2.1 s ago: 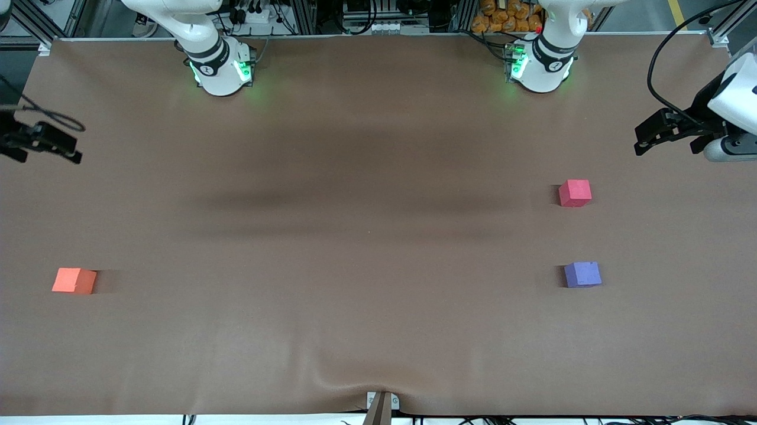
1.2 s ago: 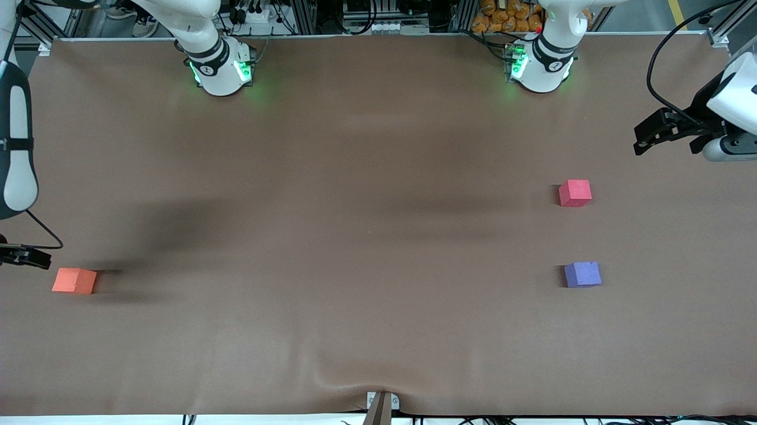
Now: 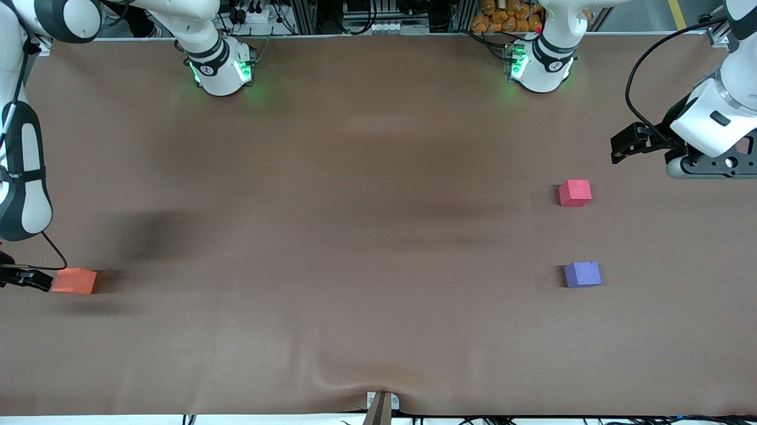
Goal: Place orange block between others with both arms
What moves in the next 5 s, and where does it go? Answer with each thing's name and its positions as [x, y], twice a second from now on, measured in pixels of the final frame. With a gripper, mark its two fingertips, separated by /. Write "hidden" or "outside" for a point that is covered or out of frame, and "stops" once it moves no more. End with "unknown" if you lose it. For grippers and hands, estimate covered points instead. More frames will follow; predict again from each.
orange block: [74, 281] [74, 282] [74, 283] [75, 285] [102, 292] [219, 280] [327, 236] [363, 233] [372, 236] stops
robot's left gripper: [615, 160]/[664, 160] [614, 163]/[663, 163] [611, 163]/[660, 163] [610, 163]/[659, 164] [607, 164]/[655, 165] [596, 167]/[644, 168] [586, 172]/[633, 174] [568, 178]/[613, 182] [558, 177]/[604, 183] [549, 177]/[595, 184] [539, 177]/[583, 184]
robot's right gripper: [5, 283]/[45, 287] [38, 285]/[73, 285] [57, 283]/[90, 279] [63, 286]/[84, 284] [89, 297]/[110, 288] [207, 283]/[228, 273] [322, 236]/[341, 231] [357, 235]/[376, 234] [361, 234]/[379, 234] [358, 239]/[375, 239] [353, 240]/[384, 240]

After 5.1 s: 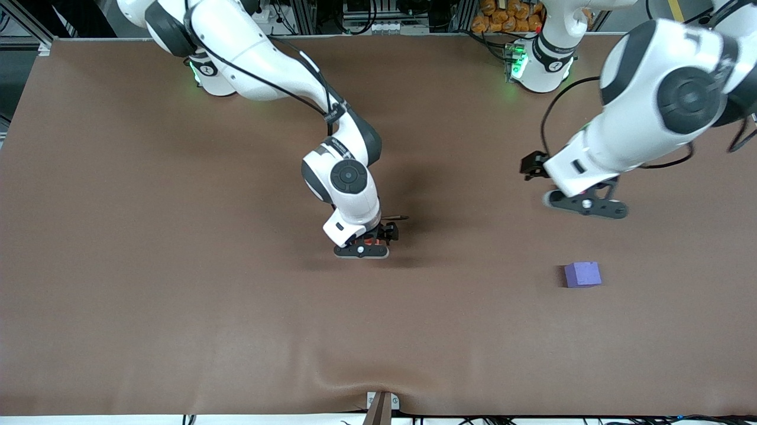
orange block: [368, 238] [368, 238] [368, 238] [368, 238] [368, 238] [368, 238] [368, 238] hidden hidden hidden [568, 222]
robot's left gripper: [528, 177]/[570, 185] [460, 187]/[499, 196] [375, 199]/[412, 199] [357, 222]/[389, 217] [352, 234]/[384, 231] [351, 239]/[382, 236] [357, 239]/[376, 238] [369, 251]/[387, 249] [463, 243]/[483, 243] [532, 221]/[552, 222] [556, 222]/[574, 222]
robot's right gripper: [354, 241]/[386, 242] [310, 242]/[347, 245] [186, 232]/[228, 237] [57, 192]/[106, 192] [33, 165]/[81, 165] [38, 160]/[84, 163] stops

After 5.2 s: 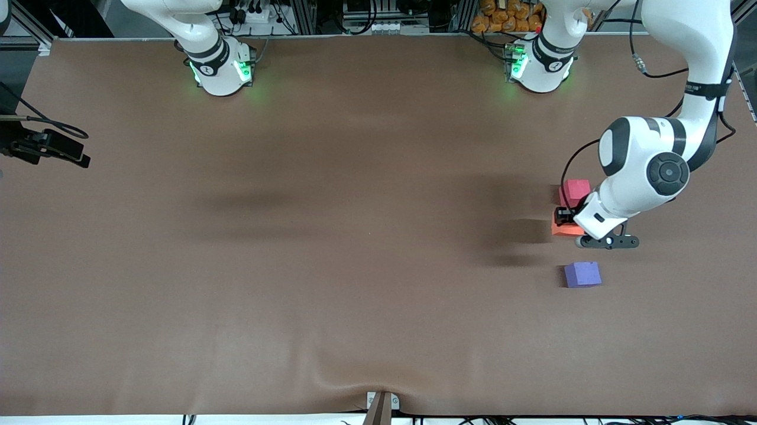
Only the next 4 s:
robot's left gripper: [559, 223]/[577, 224] [567, 229]/[584, 230] [566, 231]/[583, 231] [570, 232]/[586, 233] [568, 234]/[585, 234] [563, 235]/[594, 235] [579, 226]/[613, 227] [621, 192]/[666, 195] [637, 145]/[687, 149]

